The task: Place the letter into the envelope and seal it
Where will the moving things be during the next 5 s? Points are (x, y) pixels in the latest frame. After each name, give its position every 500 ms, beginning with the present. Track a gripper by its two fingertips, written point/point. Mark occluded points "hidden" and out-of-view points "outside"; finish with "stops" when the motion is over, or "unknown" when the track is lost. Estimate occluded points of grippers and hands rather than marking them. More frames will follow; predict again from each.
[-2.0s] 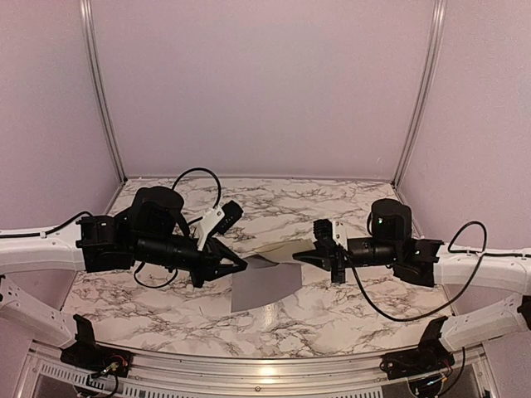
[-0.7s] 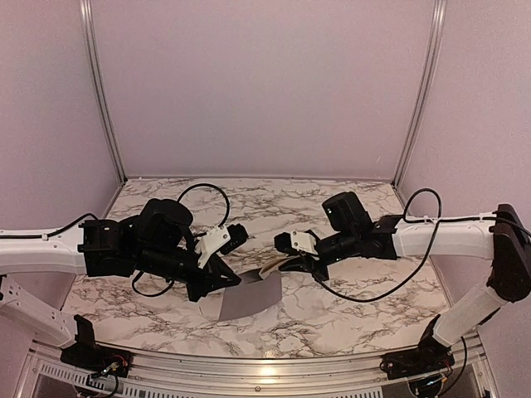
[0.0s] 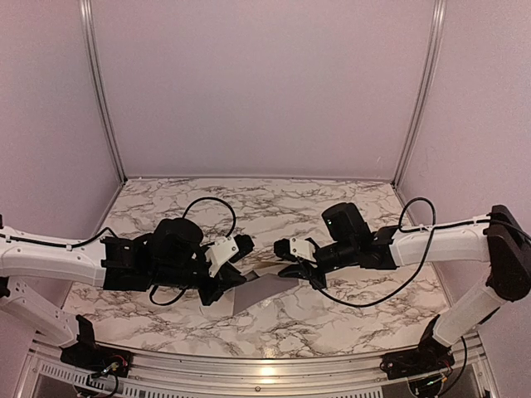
gray envelope: (262, 289) (267, 291) (279, 308) stops
folded cream letter: (275, 267) (273, 268) (277, 262) (293, 233) (295, 237) (295, 244) (295, 253) (296, 248) (286, 229) (285, 228) (296, 219)
robot's left gripper: (243, 279)/(244, 281) (247, 269)/(250, 275) (245, 262)/(258, 283) (246, 278)/(259, 295) (248, 288)/(258, 299) (242, 241)/(254, 269) (271, 253)/(275, 272) (281, 248)/(281, 248) (270, 236)/(270, 236) (270, 237)/(270, 237) (258, 229)/(269, 260)
robot's right gripper: (279, 276)/(279, 275) (280, 275)/(280, 275) (280, 274)/(280, 274) (296, 238)/(296, 237) (294, 245)/(294, 245) (292, 253)/(292, 253) (289, 265)/(289, 264) (294, 279)/(289, 246) (306, 257)/(301, 222) (294, 245)/(290, 233) (292, 232)/(292, 232)

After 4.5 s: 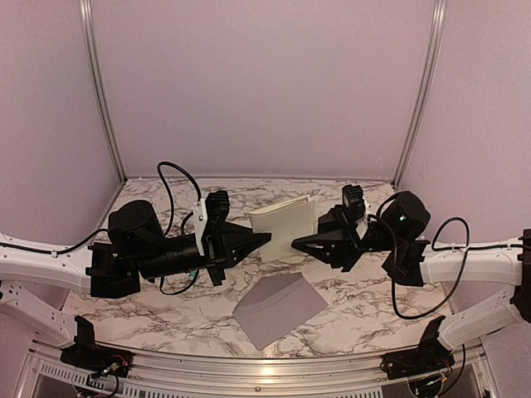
gray envelope: (279, 308) (279, 308) (279, 308) (279, 308) (279, 308) (279, 308) (277, 299) (271, 276) (262, 278) (269, 300) (271, 311)
folded cream letter: (285, 228) (297, 219) (309, 209) (319, 202) (321, 204) (322, 206) (321, 208) (316, 216) (300, 237) (279, 268) (276, 278)
robot's left gripper: (269, 236)/(269, 236) (253, 228)/(267, 264) (228, 247)/(250, 274) (228, 268)/(247, 291) (240, 272)/(257, 293) (254, 281)/(263, 292) (260, 288)/(260, 288) (251, 259)/(251, 259) (245, 260)/(245, 260) (256, 278)/(256, 278) (259, 288)/(259, 288)
robot's right gripper: (293, 243)/(291, 236) (296, 227)/(296, 227) (320, 208)/(320, 208) (326, 210)/(326, 210) (327, 212)/(327, 211) (328, 213)/(328, 212) (328, 213)/(328, 213) (326, 225)/(326, 225) (307, 246)/(307, 245) (292, 271)/(292, 271) (289, 277)/(289, 277)

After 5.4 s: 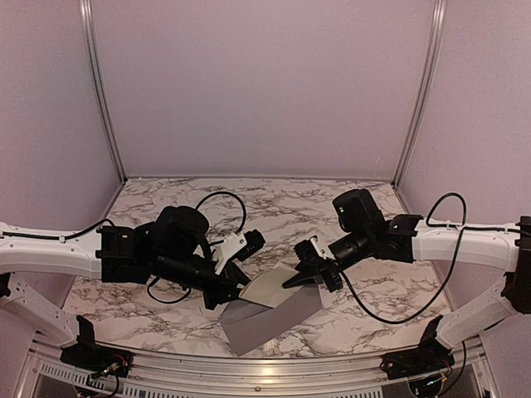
gray envelope: (268, 313) (256, 310) (246, 308) (249, 314) (254, 319) (261, 311) (259, 295) (259, 270) (259, 263) (260, 259) (260, 255)
folded cream letter: (270, 286) (253, 300) (245, 304) (250, 308) (255, 311) (262, 304) (259, 294) (260, 269) (259, 263) (259, 260) hidden
robot's left gripper: (258, 292)/(258, 292) (251, 292)/(251, 292) (247, 296)/(247, 296) (241, 293)/(241, 293) (249, 298)/(249, 298) (255, 292)/(255, 292) (252, 279)/(252, 279) (249, 256)/(249, 256) (253, 249)/(253, 249) stops
robot's right gripper: (284, 287)/(284, 287) (265, 299)/(265, 299) (258, 305)/(258, 305) (261, 302)/(261, 302) (269, 316)/(265, 295) (263, 305)/(261, 276) (268, 268)/(277, 244) (282, 248)/(292, 238) (262, 262)/(266, 258) (256, 259)/(256, 259) (254, 260)/(254, 260)

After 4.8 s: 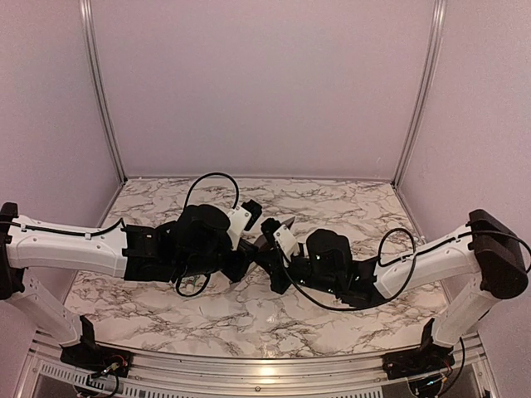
gray envelope: (261, 250) (260, 262) (270, 265) (280, 267) (286, 273) (284, 284) stops
folded cream letter: hidden (258, 264) (267, 264) (277, 264) (282, 270) (278, 281) stops
green and white glue stick: (193, 276) (193, 276) hidden hidden hidden hidden hidden (193, 276) (196, 277) (201, 275) (216, 264)
white glue stick cap: (190, 288) (190, 288) hidden hidden hidden hidden hidden hidden hidden hidden (211, 272)
robot's left gripper: (256, 250)/(256, 250) (255, 247)/(255, 247) (257, 231)/(257, 231) (260, 241)/(260, 241) (265, 263)/(267, 262) (228, 273)/(247, 268) (196, 272)/(219, 275) (172, 284)/(191, 286) (183, 289)/(195, 291) (193, 288)/(197, 289) (207, 275)/(211, 277)
robot's right gripper: (255, 258)/(255, 258) (258, 247)/(263, 242) (303, 228)/(320, 213) (316, 229)/(338, 219) (317, 231)/(340, 222) (312, 240)/(334, 231) (309, 244)/(331, 235) (307, 248)/(329, 239) (305, 249)/(326, 240) (304, 251)/(325, 242) (290, 259)/(306, 246)

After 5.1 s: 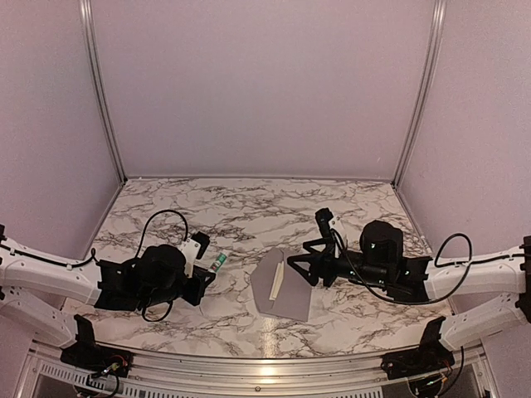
green and white glue stick: (218, 262) (247, 264) (261, 265) (268, 269) (270, 270) (276, 272) (280, 273) (282, 271) (282, 270) (278, 279) (275, 270)
white glue stick cap: (211, 272) (233, 273) (245, 274) (249, 275) (250, 276) (255, 277) (255, 282) (251, 287) (248, 286) (247, 285) (247, 282)
robot's left gripper: (208, 273)/(212, 276) (234, 271)/(237, 275) (247, 273)/(249, 278) (251, 275)/(253, 280) (251, 276)/(253, 281) (256, 277)/(257, 282) (255, 282)/(256, 287) (251, 286)/(252, 292) (245, 287)/(247, 292) stops
robot's right gripper: (289, 260)/(304, 247) (272, 270)/(278, 257) (259, 275)/(262, 265) (256, 272)/(257, 268) (256, 272)/(256, 271) (262, 272)/(263, 270) (269, 273)/(269, 271) (272, 271)/(272, 268) (274, 266)/(274, 264) (268, 278)/(269, 276) (265, 269)/(265, 267)

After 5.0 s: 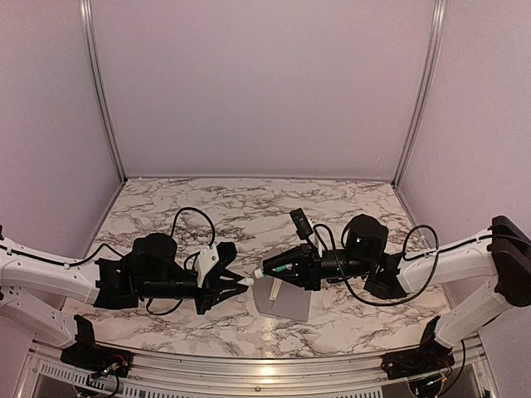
green and white glue stick: (275, 269) (276, 261) (274, 256) (271, 256) (266, 255) (263, 255) (260, 260) (256, 269) (263, 267) (267, 269) (266, 273)
white glue stick cap: (246, 282) (243, 268) (241, 259) (238, 255) (236, 254) (236, 255) (236, 263) (240, 279) stops
robot's left gripper: (244, 282)/(245, 287) (240, 271)/(242, 276) (239, 258)/(241, 263) (237, 254)/(239, 260) (237, 255)/(239, 261) (237, 258)/(238, 263) (236, 265)/(238, 270) (242, 279)/(243, 285) stops
robot's right gripper: (265, 268)/(265, 266) (268, 256)/(268, 254) (262, 258)/(261, 256) (263, 252)/(262, 250) (256, 252)/(255, 250) (252, 251)/(252, 248) (246, 258)/(247, 255) (241, 271)/(242, 269) (248, 270)/(249, 267) (256, 269)/(256, 266) (253, 273)/(253, 270)

